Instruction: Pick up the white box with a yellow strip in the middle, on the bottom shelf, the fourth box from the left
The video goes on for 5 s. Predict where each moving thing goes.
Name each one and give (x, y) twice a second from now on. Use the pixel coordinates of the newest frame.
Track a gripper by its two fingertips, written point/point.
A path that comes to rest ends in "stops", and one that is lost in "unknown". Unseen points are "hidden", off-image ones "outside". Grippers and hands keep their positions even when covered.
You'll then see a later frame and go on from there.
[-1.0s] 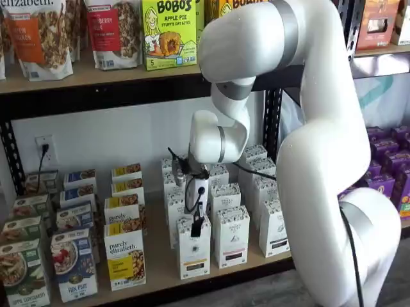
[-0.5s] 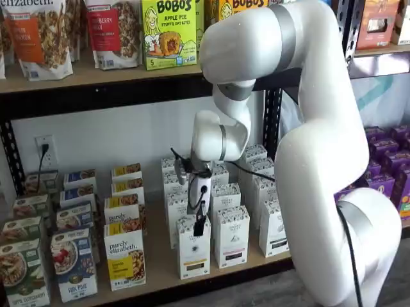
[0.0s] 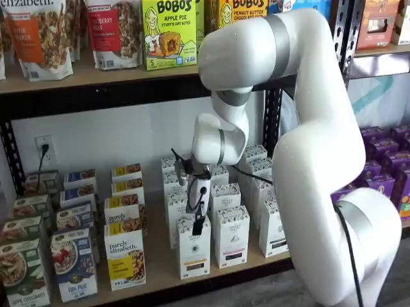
gripper: (197, 232)/(191, 213) (198, 230)/(191, 212) (197, 229)/(191, 211) (198, 229)/(192, 211) (199, 231)/(193, 213) (198, 235)/(192, 217) (199, 237)/(193, 220) (199, 238)/(193, 220) (197, 237)/(193, 224) stops

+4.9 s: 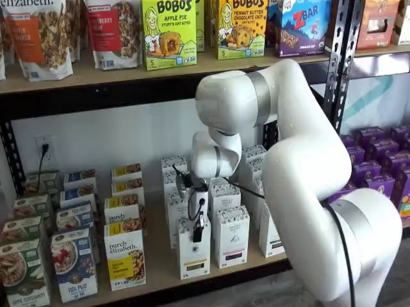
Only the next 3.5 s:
white box with yellow strip: (193, 248) (194, 248) (195, 251) (197, 256) (200, 261) (204, 265) (206, 269) (206, 271)
gripper: (197, 238)/(193, 224) (196, 236)/(192, 226) (197, 238)/(194, 228) (199, 244)/(196, 233) (203, 247)/(199, 236) (207, 251)/(203, 239) (210, 256)/(206, 243) (210, 257)/(206, 243)

